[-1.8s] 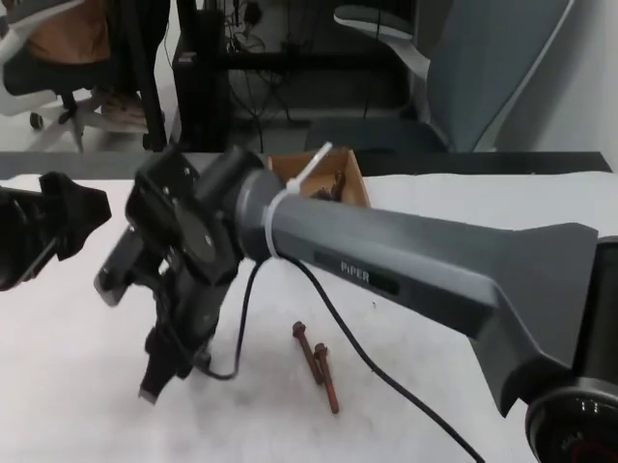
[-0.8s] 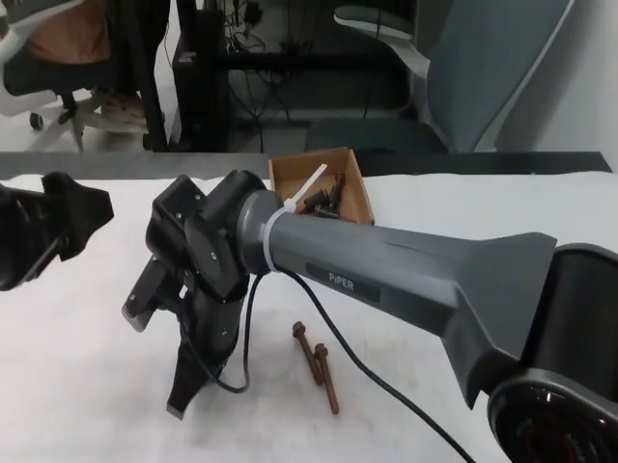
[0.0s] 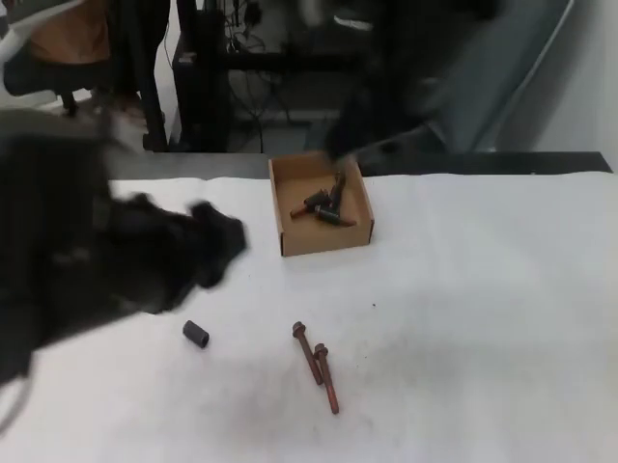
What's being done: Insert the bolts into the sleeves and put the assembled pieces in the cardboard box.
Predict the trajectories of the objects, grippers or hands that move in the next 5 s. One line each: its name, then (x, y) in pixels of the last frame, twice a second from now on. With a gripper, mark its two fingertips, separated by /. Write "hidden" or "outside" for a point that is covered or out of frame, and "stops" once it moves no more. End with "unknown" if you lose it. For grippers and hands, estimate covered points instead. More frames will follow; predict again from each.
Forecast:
rusty hex bolt: (308, 353) (308, 353) (308, 353) (315, 346) (323, 298) (269, 69) (303, 119) (336, 169) (358, 201) (372, 221) (386, 241)
rusty hex bolt: (327, 378) (327, 378) (327, 378) (332, 376) (349, 377) stops
black sleeve: hidden (545, 118) (563, 112) (552, 127) (570, 66) (406, 321) (386, 302) (366, 283) (365, 272) (377, 265) (389, 257)
left gripper: (235, 224)/(240, 243) (272, 280)/(314, 297) (285, 335)/(317, 325) (305, 337)/(318, 332) (315, 287)/(327, 283) (253, 21)/(282, 27) (287, 78)/(315, 83) (321, 135)/(348, 140) (322, 164)/(357, 173) (301, 175)/(350, 191) (279, 185)/(343, 210)
right gripper: (365, 87)/(377, 71) (542, 139)/(560, 123) (558, 141)/(582, 120) (552, 157)/(575, 132) (567, 98)/(591, 75) (402, 354)/(417, 329) (381, 333)/(399, 310) (361, 311)/(380, 291) (359, 295)/(379, 275) (369, 281)/(389, 261) (379, 268)/(399, 248)

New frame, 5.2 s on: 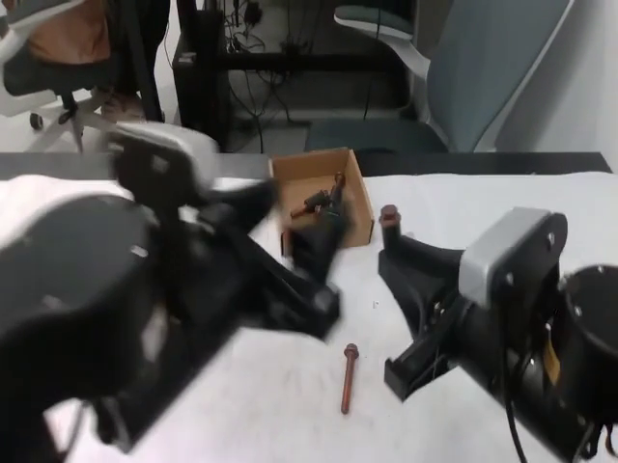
rusty hex bolt: (392, 249) (375, 170) (331, 149) (312, 169) (307, 221) stops
rusty hex bolt: (349, 377) (349, 377) (349, 377) (349, 377) (349, 377) hidden hidden hidden hidden (308, 238) (306, 239)
black sleeve: (394, 255) hidden hidden hidden (312, 228) (312, 228) (312, 228) (312, 228) hidden hidden hidden
black sleeve: hidden (196, 335) hidden (197, 334) (203, 330) (206, 318) (210, 306) (221, 299) (261, 311) (295, 312) (302, 300)
left gripper: (270, 189)/(340, 217) (133, 231)/(201, 293) (169, 328)/(210, 343) (189, 336)/(213, 331) (195, 326)/(212, 325) (197, 310)/(216, 313) (200, 295)/(221, 301) (210, 285)/(232, 294) (252, 297)/(273, 310) (286, 296)/(308, 311) (292, 282)/(314, 297)
right gripper: (383, 262)/(403, 242) (371, 184)/(389, 164) (332, 162)/(347, 147) (320, 180)/(341, 168) (346, 223)/(384, 207) (345, 208)/(375, 193) (345, 192)/(366, 178) (339, 186)/(353, 171) (317, 215)/(329, 194) (298, 240)/(308, 215) (296, 241)/(306, 215)

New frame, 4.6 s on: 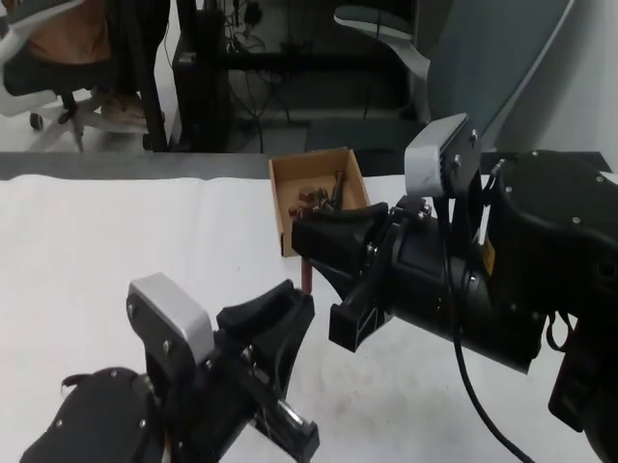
rusty hex bolt: (307, 240) (306, 238) (312, 232) (309, 237) (305, 241) (302, 245) (301, 239) (303, 228) (304, 220) stops
black sleeve: (297, 302) (303, 300) (306, 294) (306, 300) (307, 306) (307, 313) (303, 294) (301, 285) (300, 279) (299, 274) (305, 273)
left gripper: (288, 286)/(309, 300) (294, 282)/(315, 296) (297, 278)/(319, 292) (298, 284)/(319, 298) (298, 289)/(320, 303) (298, 295)/(321, 309) (294, 276)/(316, 290) (291, 265)/(314, 280) (289, 261)/(312, 274) (289, 257)/(312, 269) (295, 257)/(317, 268)
right gripper: (296, 242)/(306, 217) (295, 240)/(306, 215) (301, 232)/(313, 207) (298, 237)/(309, 211) (294, 241)/(305, 215) (291, 245)/(301, 219) (288, 237)/(301, 212) (290, 225)/(303, 200) (292, 218)/(304, 192) stops

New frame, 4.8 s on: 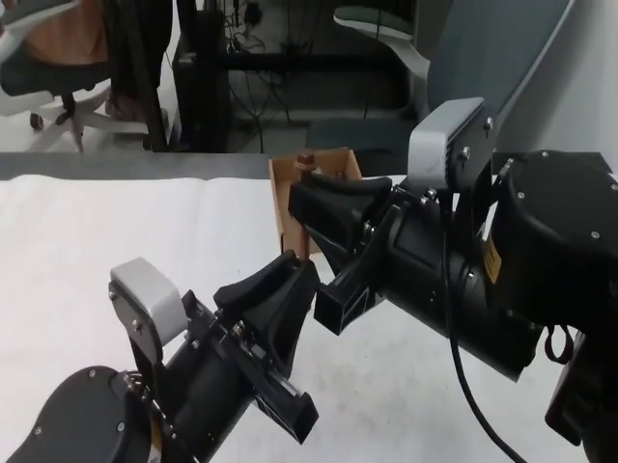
rusty hex bolt: (304, 207) (307, 220) (311, 207) (313, 211) (312, 210) (310, 216) (305, 231) (301, 231) (309, 117) (314, 178) (315, 205)
black sleeve: (299, 272) (310, 277) (308, 287) (300, 278) (301, 272) (300, 268) (297, 266) (300, 227) hidden (322, 217) (320, 221)
left gripper: (290, 255)/(312, 265) (301, 261)/(322, 273) (299, 268)/(322, 283) (291, 259)/(314, 272) (291, 254)/(314, 268) (289, 250)/(313, 264) (285, 247)/(309, 261) (289, 211)/(314, 221) (297, 105)/(316, 113) (301, 176)/(331, 177) (304, 123)/(333, 125)
right gripper: (293, 205)/(305, 180) (294, 218)/(306, 195) (299, 206)/(313, 182) (301, 208)/(314, 183) (300, 208)/(314, 183) (291, 215)/(315, 189) (275, 231)/(317, 204) (404, 95)/(436, 58) (465, 225)/(502, 202) (469, 332)/(512, 310) (478, 364)/(506, 342)

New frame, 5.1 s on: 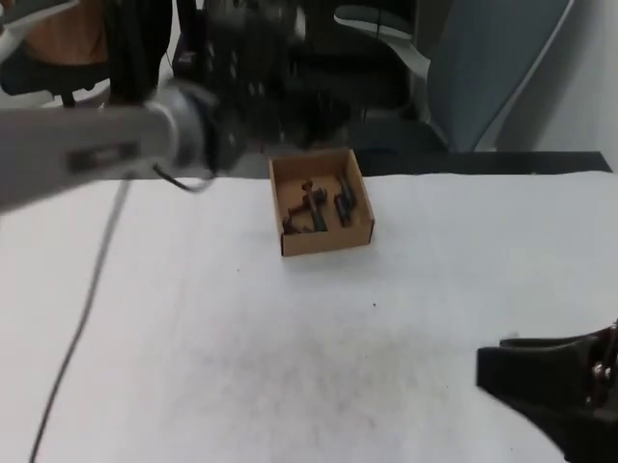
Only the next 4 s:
left gripper: (304, 104)/(333, 106) (196, 117)/(216, 124) (87, 129)/(99, 143) (1, 139)/(8, 157) (25, 151)/(36, 167) (63, 214)/(74, 228) (77, 285)/(88, 298) (75, 297)/(87, 310) (73, 309)/(86, 321)
right gripper: (480, 367)/(504, 346) outside outside outside outside outside (578, 408)/(588, 395) stops

